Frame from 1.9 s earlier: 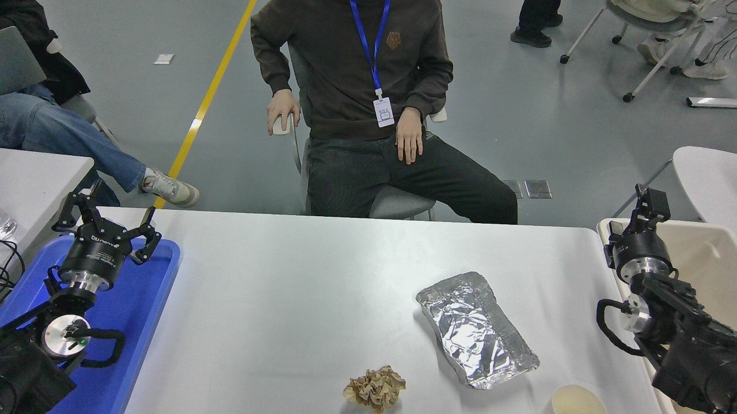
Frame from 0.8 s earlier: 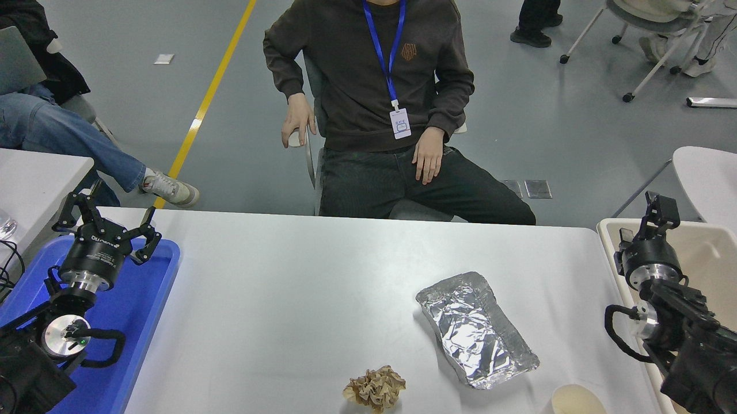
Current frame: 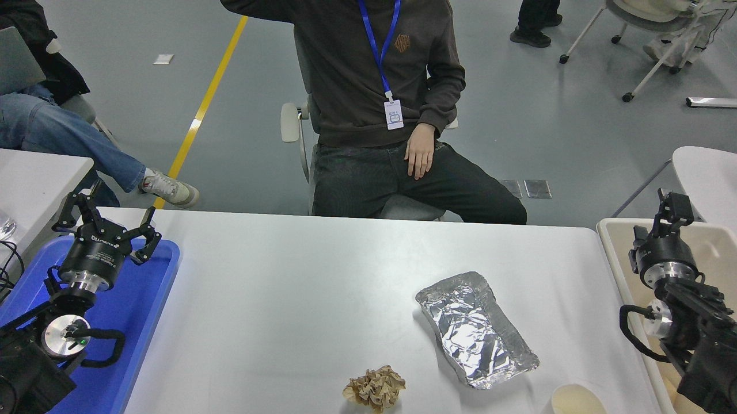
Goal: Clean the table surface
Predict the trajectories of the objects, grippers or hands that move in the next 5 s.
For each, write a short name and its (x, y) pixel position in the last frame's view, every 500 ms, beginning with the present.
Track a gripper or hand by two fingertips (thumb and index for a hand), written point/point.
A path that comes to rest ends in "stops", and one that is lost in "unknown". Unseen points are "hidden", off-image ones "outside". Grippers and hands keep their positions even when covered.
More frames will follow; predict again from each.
white paper cup: (576, 409) (576, 409) (576, 409) (576, 409) (576, 409) (576, 409) (576, 409) (577, 408) (579, 405) (575, 394) (547, 372)
robot's right gripper: (666, 186)/(643, 221) (644, 153)/(649, 187) (608, 175)/(638, 188) (572, 222)/(606, 212) (598, 302)/(624, 273) (599, 374)/(615, 337) (576, 405)/(591, 370) (577, 410)/(591, 381) (587, 405)/(587, 405) (589, 406)/(589, 406) (554, 364)/(554, 364)

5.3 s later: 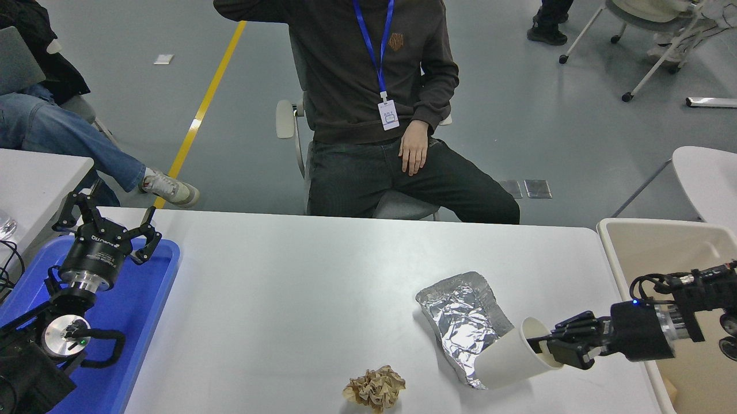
white paper cup: (517, 354) (492, 255) (567, 171) (658, 179) (712, 221) (717, 267) (712, 313) (704, 326) (690, 340) hidden hidden
robot's right gripper: (524, 355)/(524, 355) (495, 266)/(495, 266) (572, 179)/(572, 179) (669, 184)/(669, 184) (732, 227)/(732, 227) (735, 283)/(735, 283) (723, 326)/(723, 326) (710, 340)/(710, 340) (705, 324)/(729, 349) (705, 289)/outside (727, 169)/(736, 214)

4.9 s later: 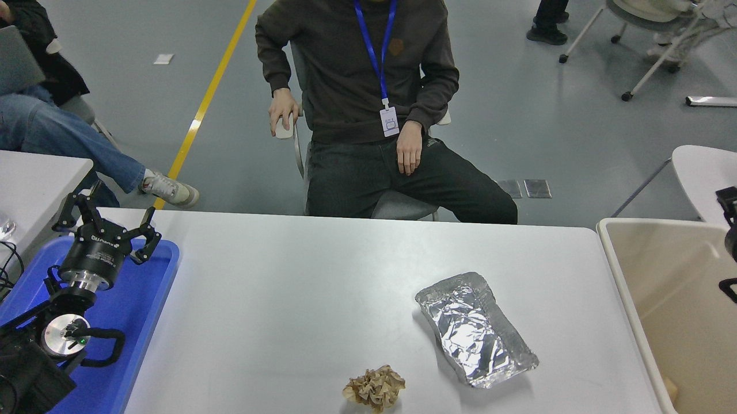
right hand: (397, 155)/(401, 174) (397, 155)/(402, 173) (396, 155)/(401, 173) (395, 154)/(398, 171) (394, 154)/(398, 171) (394, 154)/(398, 171) (393, 154)/(398, 171) (393, 154)/(398, 171) (394, 154)/(398, 171) (395, 35)/(374, 40) (406, 0)/(375, 0)
robot's right gripper: (727, 192)/outside (720, 75)/(699, 126) (736, 15)/(693, 69) (698, 84)/(653, 124) (673, 149)/(629, 180) (667, 165)/(623, 195) (669, 165)/(626, 195) (679, 152)/(647, 190) (633, 148)/(636, 185) (575, 192)/(609, 201) (510, 253)/(542, 248)

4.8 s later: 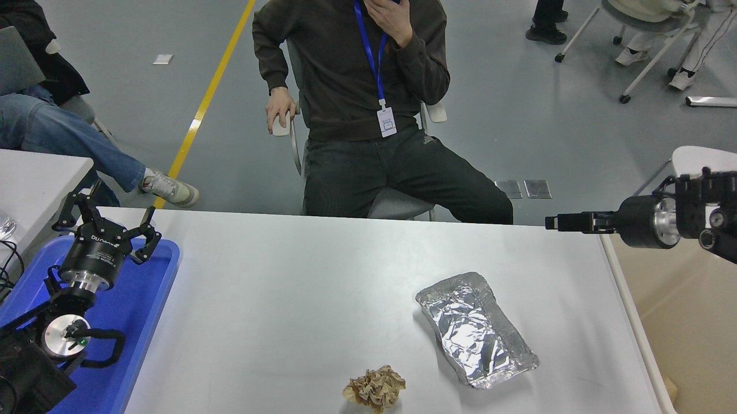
aluminum foil tray: (476, 330) (476, 330) (476, 330) (476, 330) (476, 328) (479, 319) (464, 297) (445, 231) (481, 124) (612, 85) (695, 113)
right hand: (403, 0)/(373, 0) (410, 1)/(379, 0) (402, 0)/(374, 0) (403, 1)/(383, 0) stops
robot's right gripper: (537, 230)/(570, 228) (483, 286)/(513, 277) (479, 324)/(506, 315) (474, 330)/(499, 320) (488, 333)/(491, 332) (498, 329)/(498, 329) (482, 316)/(482, 316) (458, 250)/(458, 250) (483, 144)/(483, 144) (605, 104)/(605, 104) (718, 143)/(718, 143)

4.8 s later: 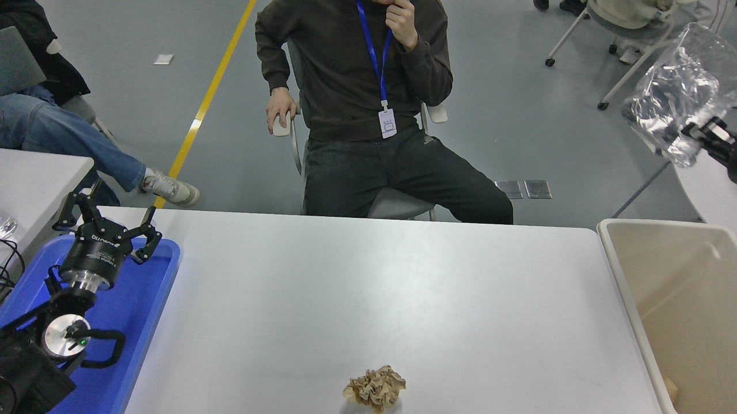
aluminum foil tray: (683, 93) (716, 146) (731, 213) (725, 276) (713, 305) (704, 313) hidden hidden hidden hidden hidden
robot's right gripper: (681, 124)/(681, 124) outside outside outside (733, 339)/(733, 339) (722, 343)/(722, 343) (716, 331)/(735, 353) (725, 302)/outside outside outside outside

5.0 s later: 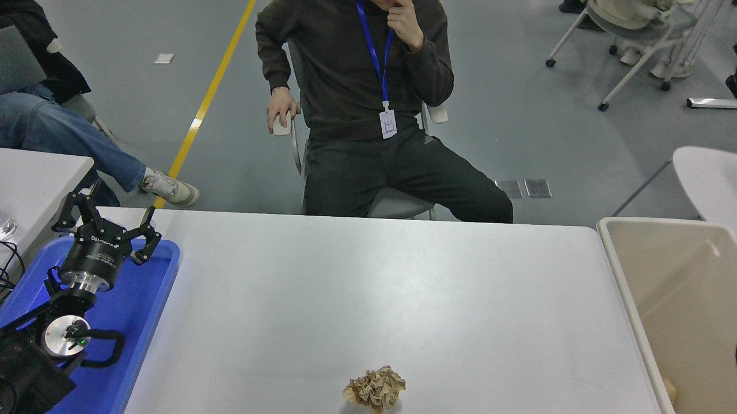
robot's right gripper: outside (731, 77)/(676, 115) (666, 170)/(622, 199) (654, 189)/(611, 218) (648, 172)/(622, 208) (598, 145)/(604, 180) (470, 157)/(500, 164) (399, 262)/(430, 239) (407, 338)/(433, 308) (383, 374)/(411, 347) (384, 394)/(412, 371)

